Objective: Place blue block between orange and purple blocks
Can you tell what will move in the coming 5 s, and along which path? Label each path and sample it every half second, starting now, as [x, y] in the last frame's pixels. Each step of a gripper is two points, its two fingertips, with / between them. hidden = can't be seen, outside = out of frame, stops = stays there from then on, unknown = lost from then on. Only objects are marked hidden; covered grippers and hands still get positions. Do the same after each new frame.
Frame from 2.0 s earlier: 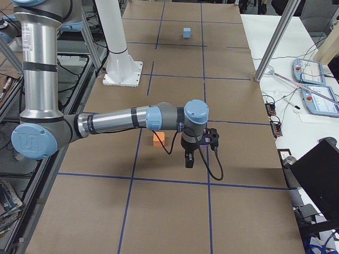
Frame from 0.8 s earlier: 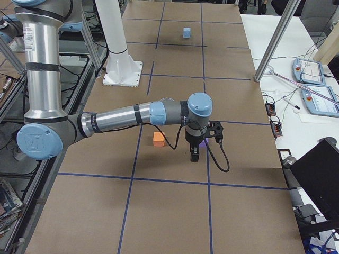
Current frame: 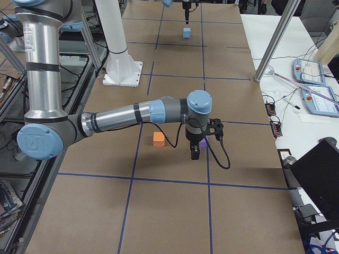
light blue block: [186, 33] [186, 33] [186, 33] [186, 33] [188, 37] [190, 41] [189, 50] [186, 64] [183, 74] stops
right gripper: [195, 159]/[195, 156] [195, 159]/[195, 156] [194, 160]/[194, 156] [194, 161]/[194, 157] [194, 161]/[194, 157] [193, 161]/[193, 157] [193, 161]/[193, 157] [194, 160]/[194, 156] [195, 158]/[195, 154] [197, 151]/[197, 147] [200, 144]/[200, 140]
left gripper: [187, 24]/[187, 22] [186, 30]/[186, 28] [186, 32]/[186, 30] [186, 35]/[186, 32] [188, 39]/[188, 36] [190, 43]/[190, 40] [189, 53]/[189, 49] [185, 67]/[185, 63] [185, 71]/[185, 67] [191, 58]/[191, 55] [197, 45]/[197, 43]

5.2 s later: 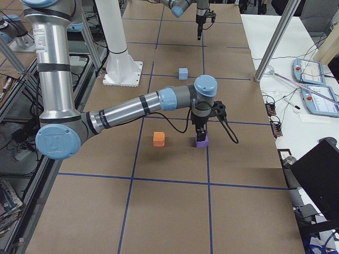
light blue block: [183, 74] hidden hidden [183, 74] [183, 74] [183, 74] [183, 74] [184, 74] [186, 75] [185, 96] [184, 117]
right gripper: [201, 141]/[201, 138] [208, 106]/[209, 103] [197, 86]/[198, 83] [187, 71]/[188, 69] [185, 68]/[186, 66] [185, 71]/[185, 69] [184, 76]/[185, 72] [186, 78]/[186, 73] [188, 79]/[188, 75] [187, 100]/[188, 95] [186, 120]/[187, 115]
left gripper: [199, 40]/[199, 38] [200, 17]/[200, 15] outside outside outside outside outside outside outside outside outside

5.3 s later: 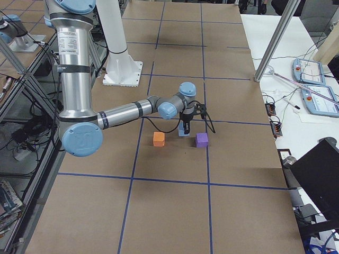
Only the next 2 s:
light blue block: [184, 130] [180, 139] hidden hidden hidden
right gripper: [186, 133]/[186, 128] [182, 143]/[182, 136] [182, 152]/[182, 146] [183, 162]/[183, 157] [184, 172]/[183, 167]

